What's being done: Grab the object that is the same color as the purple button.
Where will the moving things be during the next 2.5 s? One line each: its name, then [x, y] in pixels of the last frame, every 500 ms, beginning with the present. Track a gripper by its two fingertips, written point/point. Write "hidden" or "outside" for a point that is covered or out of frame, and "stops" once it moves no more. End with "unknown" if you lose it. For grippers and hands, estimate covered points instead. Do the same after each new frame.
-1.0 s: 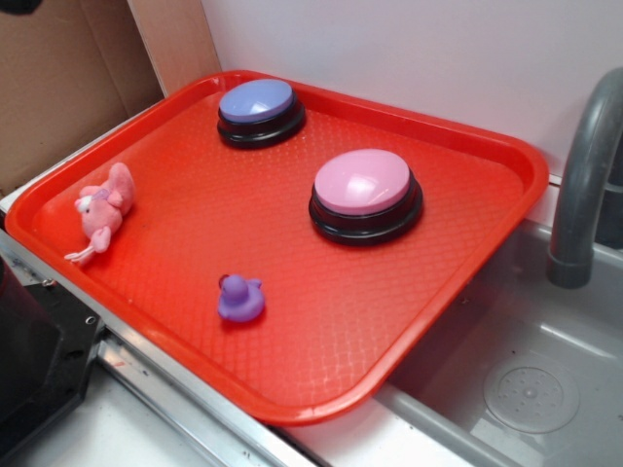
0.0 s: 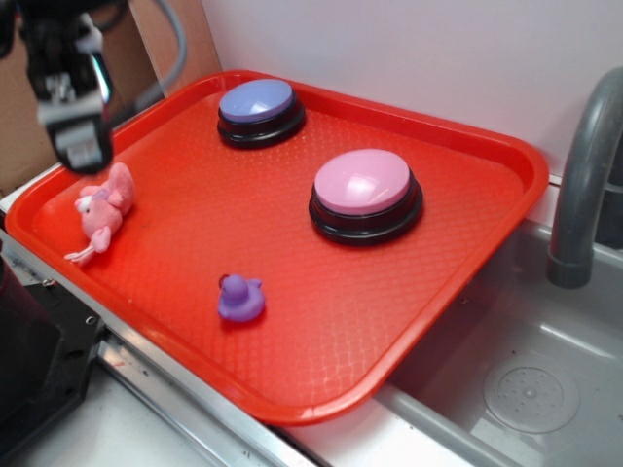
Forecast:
purple rubber duck: [241, 299] [241, 299] [241, 299] [238, 296] [223, 280] [207, 265]
robot's right gripper: [113, 125]/[108, 177] [188, 212]/[155, 277] [235, 256]/[208, 318] [250, 286]/[230, 348] [262, 303]/[248, 353] [226, 292]/[218, 338]

